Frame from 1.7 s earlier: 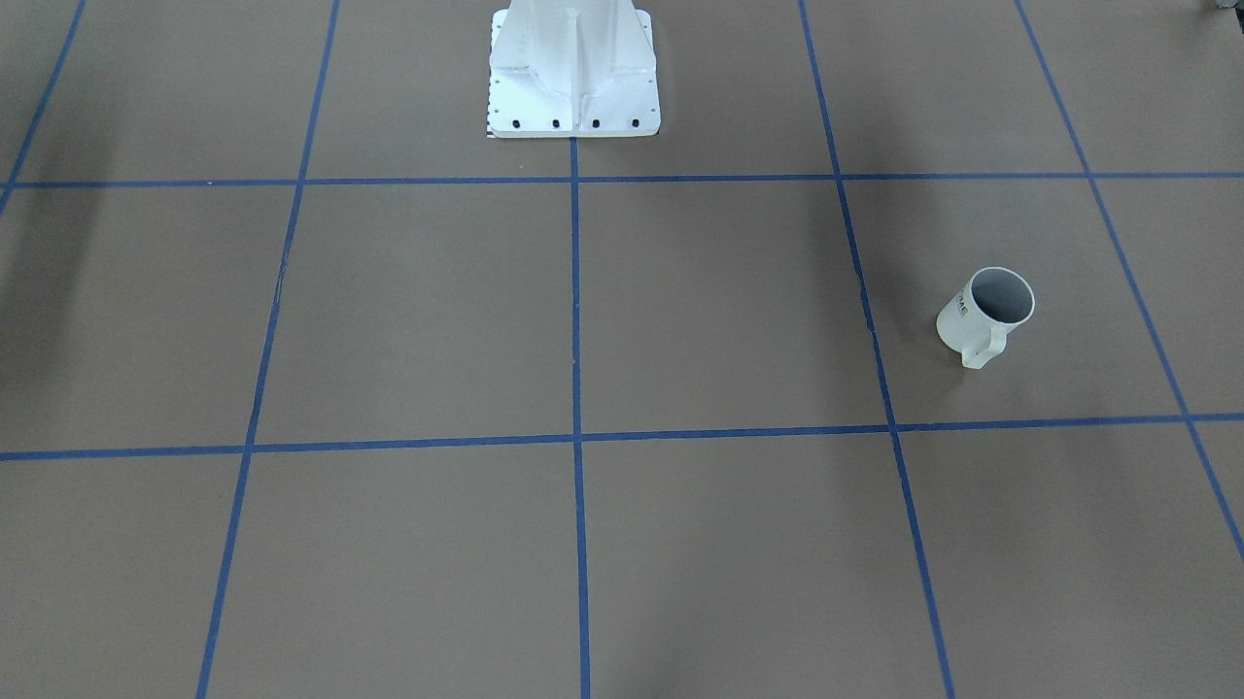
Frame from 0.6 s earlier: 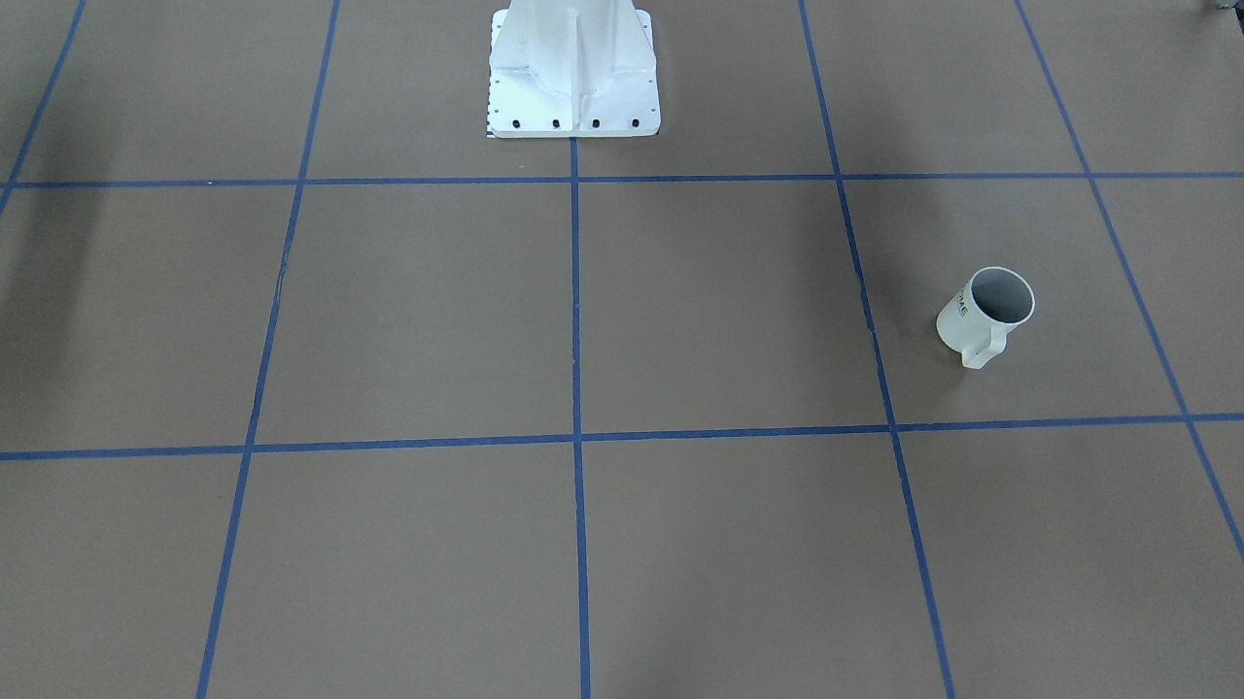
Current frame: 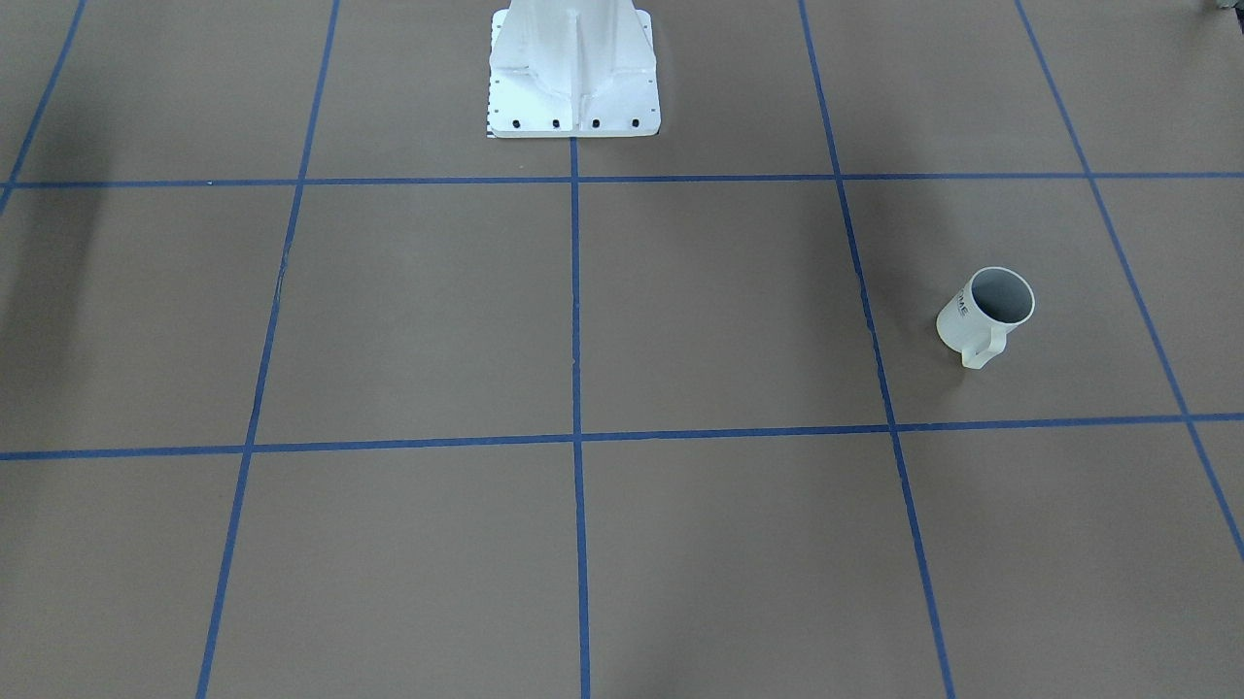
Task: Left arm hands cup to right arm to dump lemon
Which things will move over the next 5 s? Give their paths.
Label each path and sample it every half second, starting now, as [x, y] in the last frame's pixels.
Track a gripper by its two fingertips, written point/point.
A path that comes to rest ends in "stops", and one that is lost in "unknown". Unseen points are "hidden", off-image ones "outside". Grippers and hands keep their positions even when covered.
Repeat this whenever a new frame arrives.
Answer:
white mug: [985, 317] [985, 317] [985, 317] [985, 317] [983, 315] [975, 309] [967, 304] [893, 322] [806, 346] [734, 348] [674, 335]
robot's left gripper: outside outside/[1170, 272] [1100, 300]/[1035, 291] [1059, 305]/[996, 299] [1046, 317]/[1025, 315] [1025, 304]/[1022, 303] [1016, 290]/[1014, 289] [983, 317]/[980, 317] [890, 333]/[887, 333] [779, 335]/[776, 335] [717, 319]/[714, 320]
robot's right gripper: outside outside [63, 301]/outside [70, 304]/outside [70, 304]/outside [71, 304]/outside [105, 312]/[16, 371] [278, 350]/[195, 411] [485, 343]/[411, 394] [579, 315]/[510, 357] [595, 310]/[528, 346]

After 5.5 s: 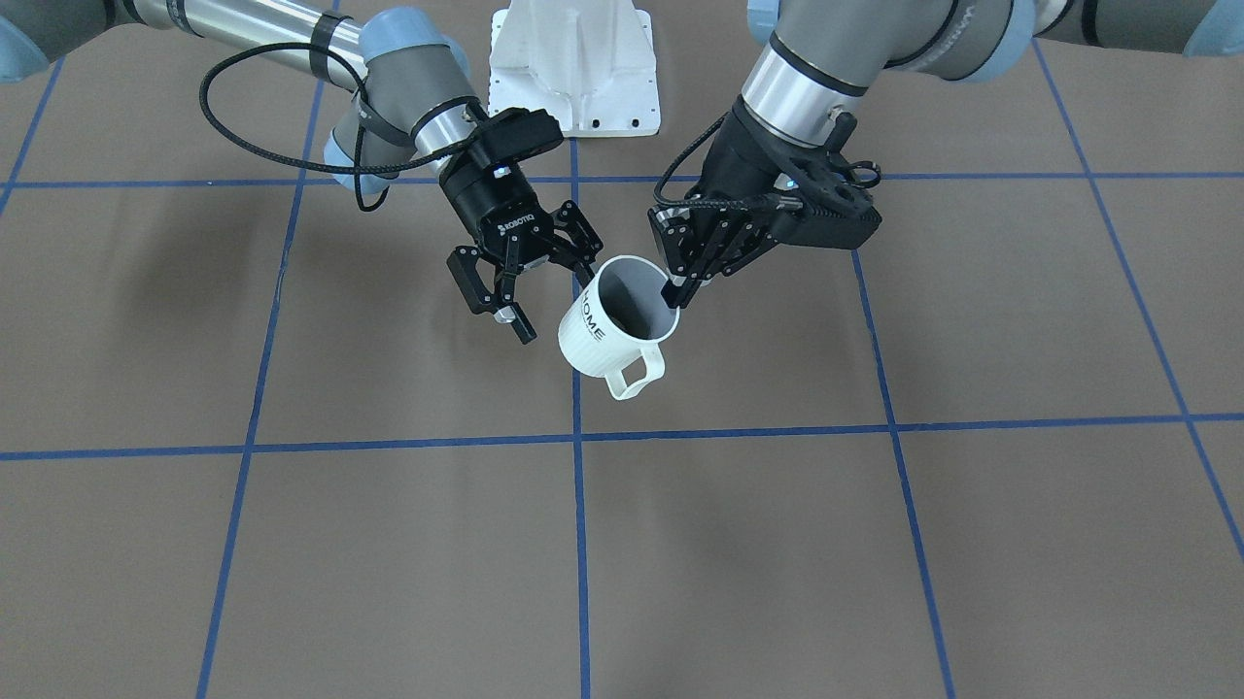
white mug: [618, 322] [603, 315] [595, 310] [588, 304] [580, 299] [568, 294] [556, 289] [544, 284] [372, 314] [200, 320] [64, 278]
yellow lemon: hidden hidden hidden hidden hidden hidden hidden [542, 293] [378, 326] [210, 332] [72, 285]
robot's left gripper: [673, 303]/[670, 303] [654, 292]/[651, 292] [645, 285]/[642, 285] [633, 279]/[630, 278] [626, 271]/[623, 271] [622, 267]/[619, 267] [650, 260]/[607, 254] [781, 265]/[698, 250] [1013, 308]/[924, 288] [1194, 312]/[1096, 288] [1208, 308]/[1111, 284]
robot's right gripper: [597, 306]/[530, 342] [599, 303]/[533, 338] [599, 302]/[533, 337] [598, 300]/[532, 334] [597, 300]/[530, 334] [594, 302]/[529, 334] [596, 298]/[533, 330] [577, 292]/[508, 330] [455, 340]/[372, 374] [235, 327]/[142, 361] [71, 256]/outside

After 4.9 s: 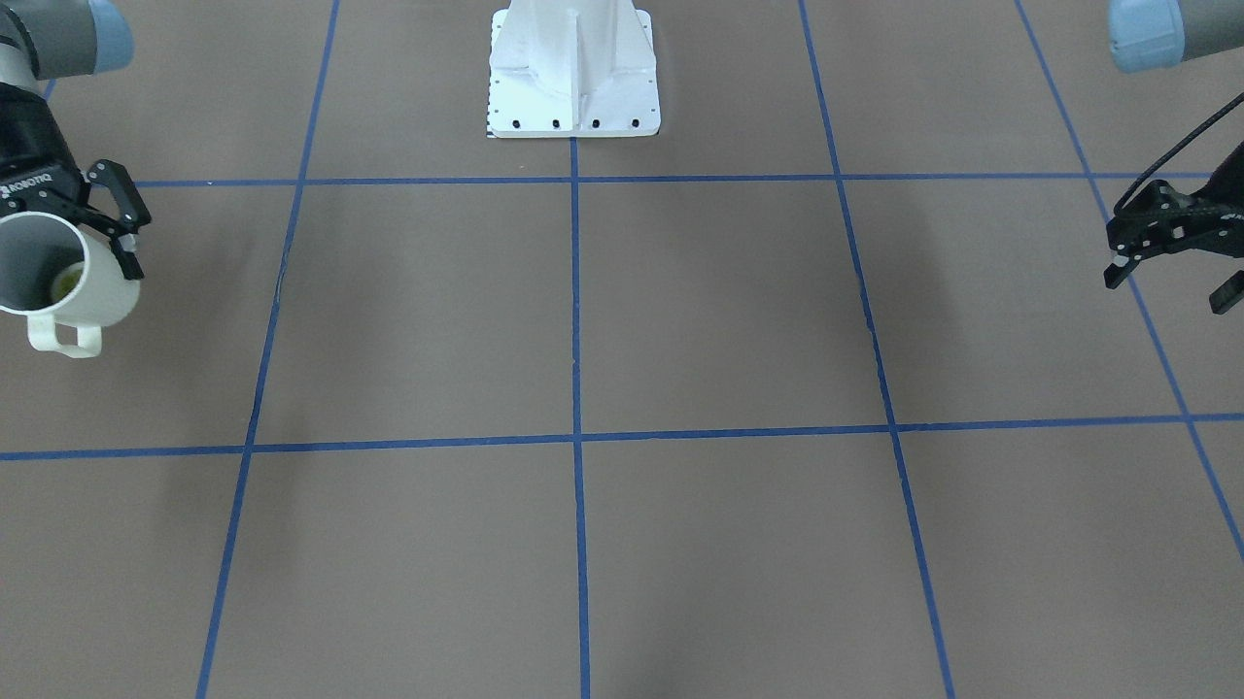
robot's right gripper: [96, 269]/[8, 300] outside outside outside outside outside outside outside outside outside outside

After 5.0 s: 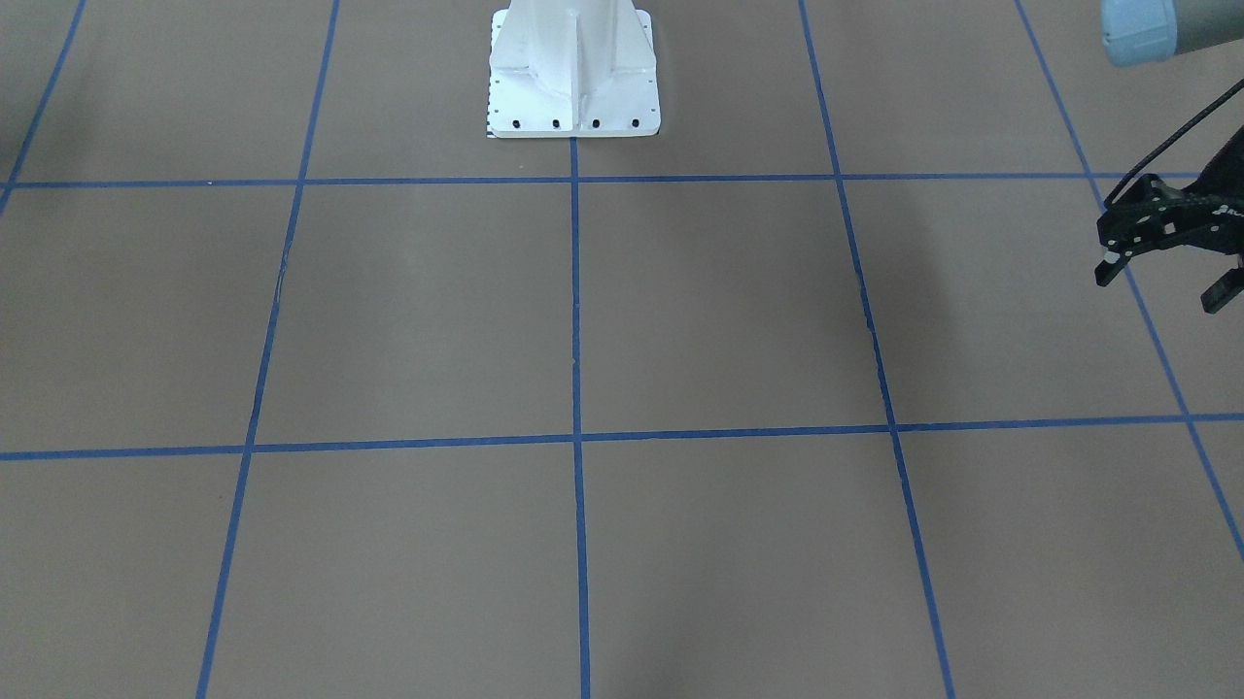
robot's left gripper: [1201, 308]/[1102, 282] [1201, 307]/[1103, 281] [1201, 306]/[1103, 280] [1201, 306]/[1103, 281] [1201, 306]/[1103, 281] [1201, 304]/[1104, 280] [1200, 306]/[1103, 281] [1199, 306]/[1102, 282] [1179, 299]/[1086, 274] [1126, 290]/[1036, 269] [945, 274]/[864, 258]
robot's right gripper: outside outside outside outside outside outside outside outside outside [71, 364]/outside [336, 420]/[242, 462]

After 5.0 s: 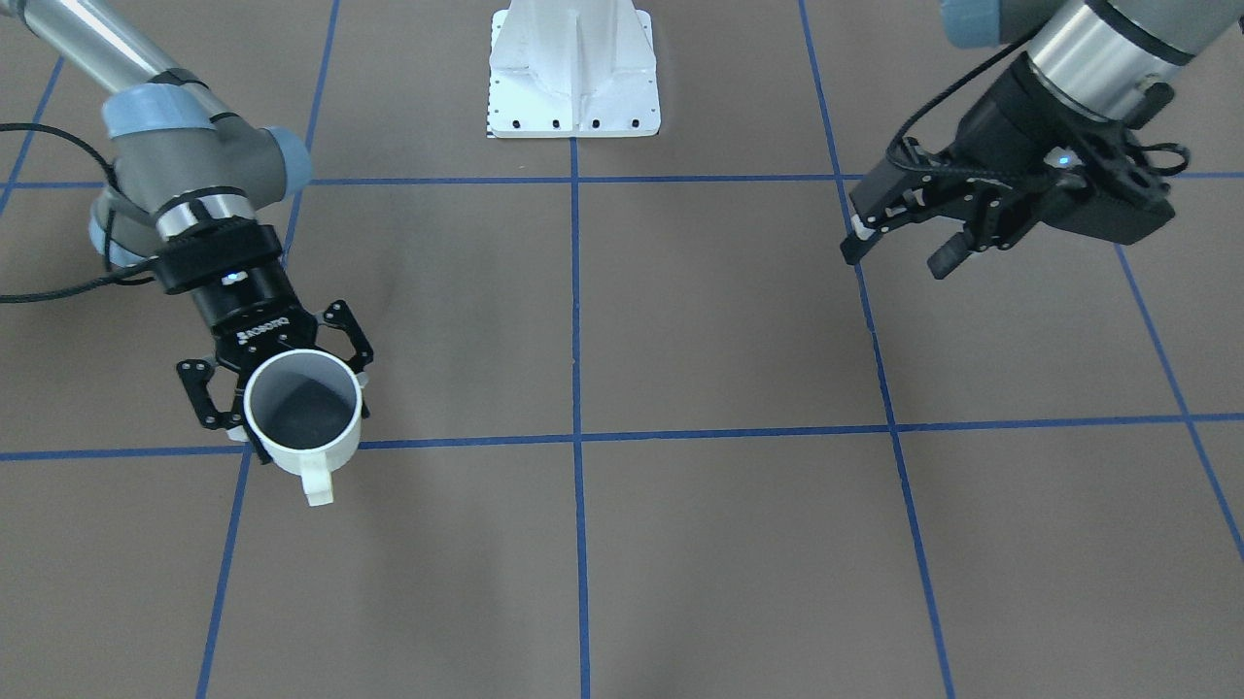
white mug: [303, 415] [436, 438] [505, 417] [524, 398] [542, 379] [548, 372] [551, 369] [553, 366] stops
robot's left gripper: [929, 272]/[848, 256] [803, 261]/[721, 254] [703, 286]/[625, 289] [658, 316]/[591, 321] [626, 326]/[592, 328] [623, 329]/[593, 331] [623, 331]/[596, 334] [621, 333]/[593, 336] stops
robot's right gripper: [354, 425]/[262, 466] [472, 452]/[385, 487] [540, 431]/[458, 457] [564, 402]/[486, 424] [572, 390]/[495, 411] [574, 388]/[497, 409] [574, 387]/[498, 408] [575, 386]/[499, 405] [586, 380]/[510, 400] stops

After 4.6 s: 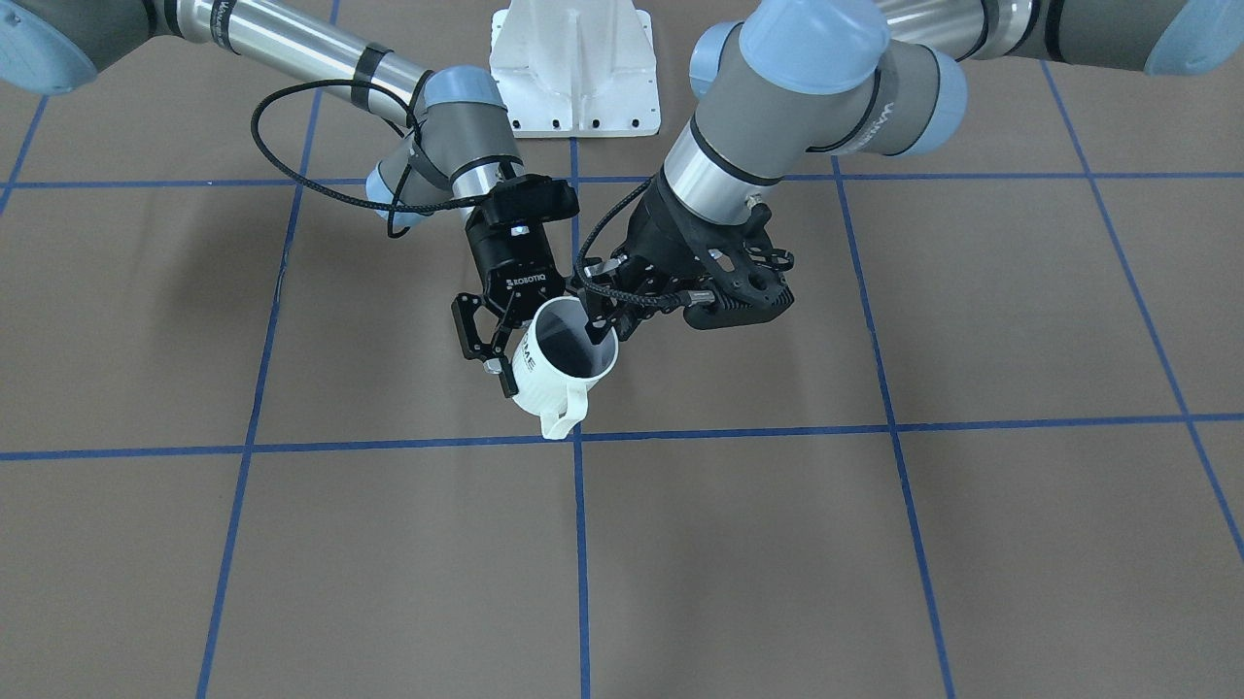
white mug: [564, 361] [559, 359] [554, 357] [551, 353] [548, 350] [549, 354] [557, 361] [620, 391] [683, 421] [758, 415] [841, 385]
robot's left gripper: [615, 334]/[590, 336] [611, 334]/[590, 336] [597, 334]/[594, 334] [595, 333]/[591, 333] [593, 332]/[590, 333] [595, 333]/[591, 333] [606, 348]/[603, 348] [647, 381]/[644, 382] [733, 413]/[730, 413] [815, 392]/[812, 392] [910, 361]/[906, 361]
robot's right gripper: [586, 379]/[511, 399] [585, 379]/[510, 399] [581, 378]/[503, 397] [579, 366]/[496, 385] [580, 335]/[498, 351] [566, 267]/[487, 279] [565, 236]/[482, 250] [532, 252]/[438, 263] [489, 320]/[387, 323] [416, 402]/[300, 412] [321, 456]/[196, 469]

